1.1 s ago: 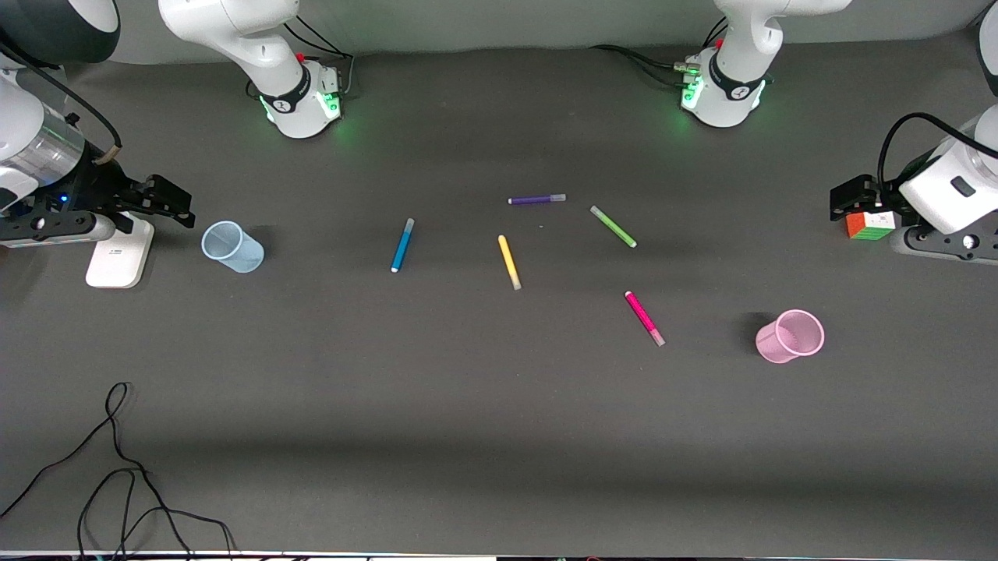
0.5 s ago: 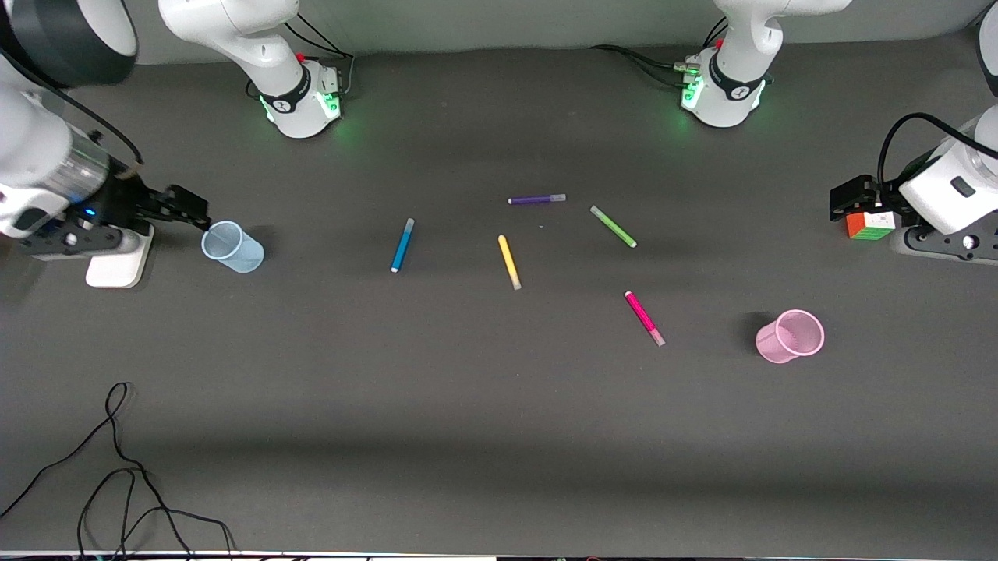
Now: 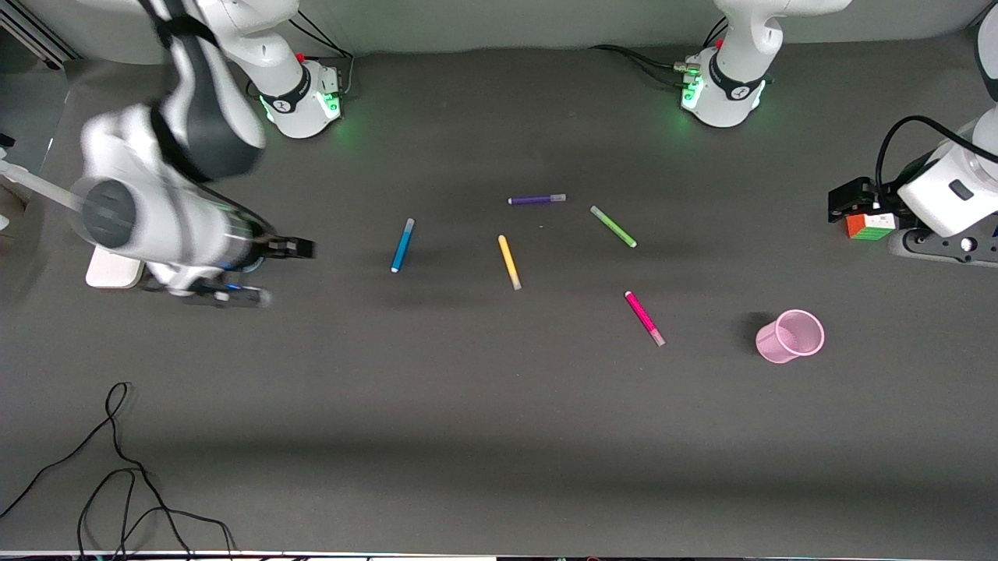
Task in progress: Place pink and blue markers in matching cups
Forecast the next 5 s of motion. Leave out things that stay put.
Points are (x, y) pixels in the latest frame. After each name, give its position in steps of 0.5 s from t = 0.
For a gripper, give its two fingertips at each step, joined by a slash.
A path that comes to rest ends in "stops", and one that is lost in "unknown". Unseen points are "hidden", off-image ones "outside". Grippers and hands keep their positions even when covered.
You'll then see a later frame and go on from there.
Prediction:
blue marker: (402, 245) (402, 245) (402, 245) (402, 245) (402, 245) (401, 245) (383, 248) (317, 252) (226, 258) (202, 256) (202, 254)
pink marker: (644, 318) (644, 318) (644, 318) (644, 318) (644, 318) (644, 318) (644, 318) hidden hidden hidden (820, 268)
robot's left gripper: (833, 217)/(898, 224) (739, 221)/(800, 214) (662, 248)/(716, 233) (640, 280)/(687, 267) (626, 303)/(667, 290) (616, 308)/(654, 297) (620, 308)/(647, 299) (629, 305)/(637, 302) (640, 309)/(647, 306) (730, 267)/(739, 265) (828, 241)/(838, 242)
robot's right gripper: (260, 250)/(308, 252) (359, 246)/(401, 251) (370, 247)/(408, 254) (378, 253)/(411, 260) (389, 254)/(402, 257) (390, 255)/(400, 257) (387, 257)/(394, 259) (286, 273)/(294, 274) (217, 268)/(226, 268) (189, 257)/(198, 257) (201, 259)/(209, 258)

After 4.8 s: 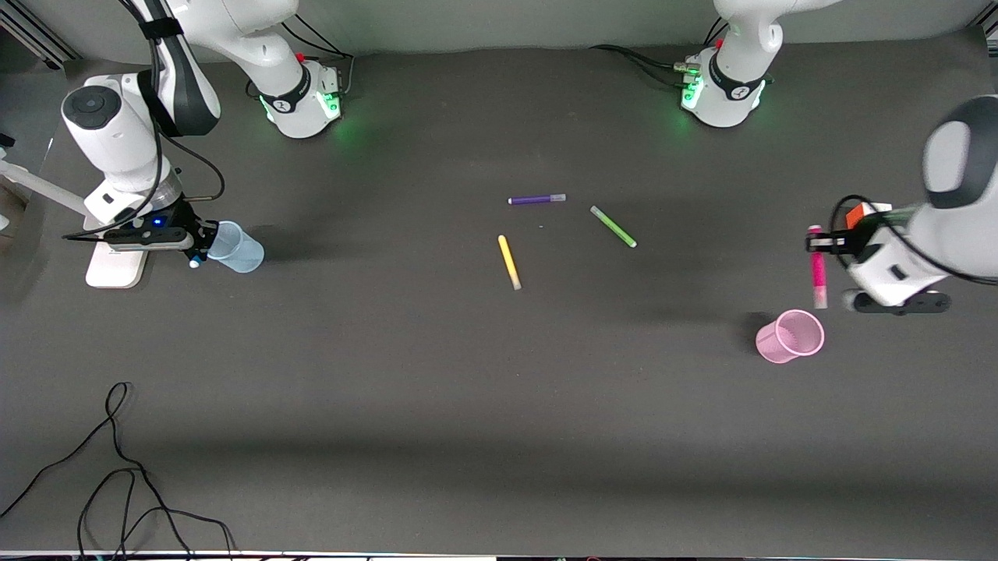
blue marker: (198, 254) (211, 254) (220, 248) stops
pink marker: (817, 266) (826, 271) (806, 287) (800, 300) (797, 311) (791, 327) stops
robot's left gripper: (807, 245)/(817, 245) (823, 250)/(832, 251) (804, 267)/(813, 267) (791, 281)/(799, 281) (795, 292)/(804, 292) (788, 298)/(820, 298) (836, 292)/(892, 295) (848, 241)/(911, 245) (829, 216)/(893, 223) stops
robot's right gripper: (195, 259)/(204, 258) (207, 262)/(215, 261) (204, 262)/(226, 260) (185, 258)/(229, 256) (179, 265)/(226, 262) (175, 271)/(225, 269) (161, 265)/(214, 261) (149, 242)/(208, 234) (138, 259)/(196, 254) (147, 249)/(203, 249) (152, 245)/(207, 244)

